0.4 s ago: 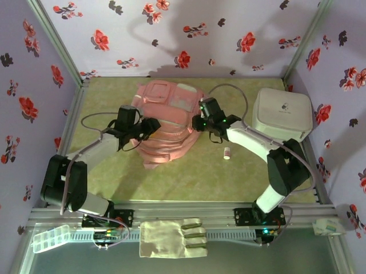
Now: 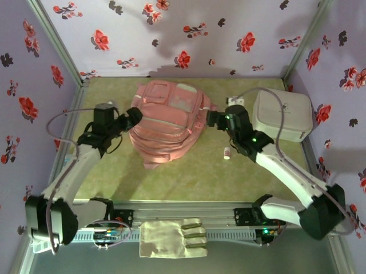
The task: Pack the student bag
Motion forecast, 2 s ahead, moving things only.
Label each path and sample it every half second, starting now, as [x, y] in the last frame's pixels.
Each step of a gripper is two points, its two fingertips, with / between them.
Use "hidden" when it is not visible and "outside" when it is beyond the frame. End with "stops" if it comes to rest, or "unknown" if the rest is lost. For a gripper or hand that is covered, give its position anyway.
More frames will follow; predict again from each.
robot's left gripper: [125, 124]/[139, 113] [86, 147]/[105, 136] [93, 139]/[114, 135] [100, 133]/[120, 131] [97, 127]/[117, 125]
robot's right gripper: [213, 112]/[234, 113] [258, 129]/[279, 138] [262, 133]/[281, 142] [259, 125]/[278, 133] [251, 127]/[270, 133]

